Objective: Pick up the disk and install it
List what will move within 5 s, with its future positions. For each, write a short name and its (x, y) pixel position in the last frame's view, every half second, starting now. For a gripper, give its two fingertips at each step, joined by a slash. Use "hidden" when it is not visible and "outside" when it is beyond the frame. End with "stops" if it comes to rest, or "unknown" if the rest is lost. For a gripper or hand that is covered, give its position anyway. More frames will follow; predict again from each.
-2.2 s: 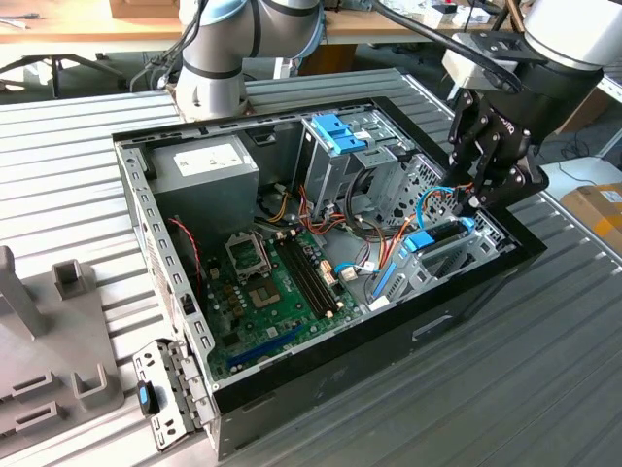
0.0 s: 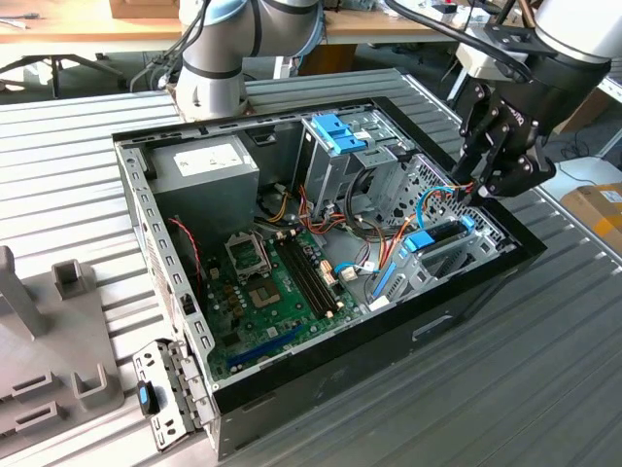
gripper: (461, 177)/(473, 202) (461, 177)/(474, 202) (460, 176)/(474, 201) (461, 175)/(477, 200) (462, 174)/(479, 198) (464, 172)/(484, 196) (465, 171)/(486, 195) (469, 169)/(492, 192) (469, 170)/(493, 192) stops

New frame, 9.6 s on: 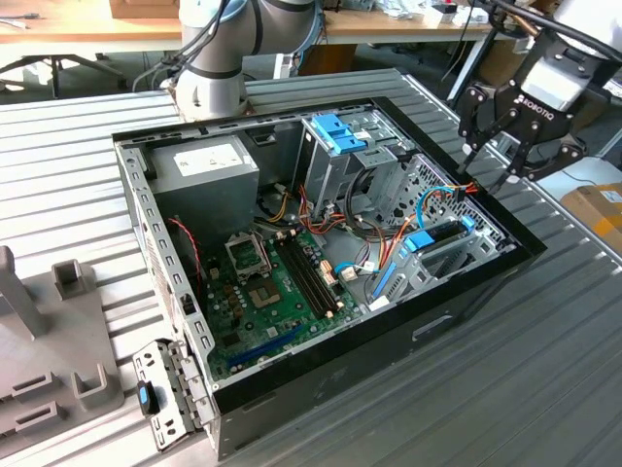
gripper: (466, 169)/(495, 187) (467, 169)/(494, 189) (468, 170)/(492, 191) (469, 171)/(491, 193) (470, 172)/(489, 195) (472, 172)/(488, 196) (474, 173)/(486, 196) (476, 173)/(485, 196) (478, 174)/(484, 196) (482, 176)/(482, 196) (485, 178)/(480, 196)

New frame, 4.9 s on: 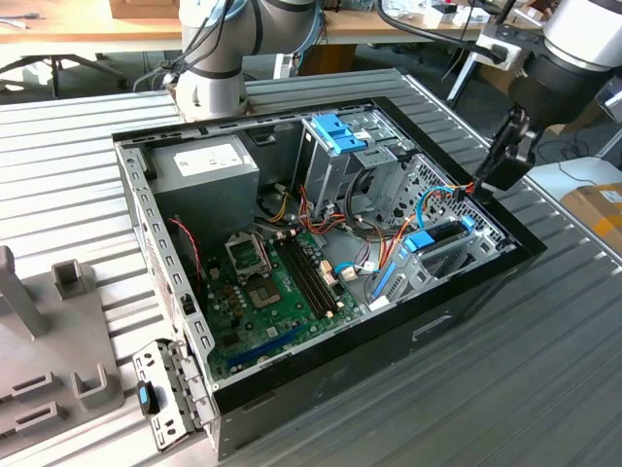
gripper: (484, 177)/(480, 196) (486, 179)/(479, 196) (487, 179)/(478, 196) (486, 179)/(478, 196) (483, 178)/(480, 197) (479, 175)/(480, 196) (476, 174)/(480, 196) (479, 172)/(484, 194) (477, 171)/(484, 193) stops

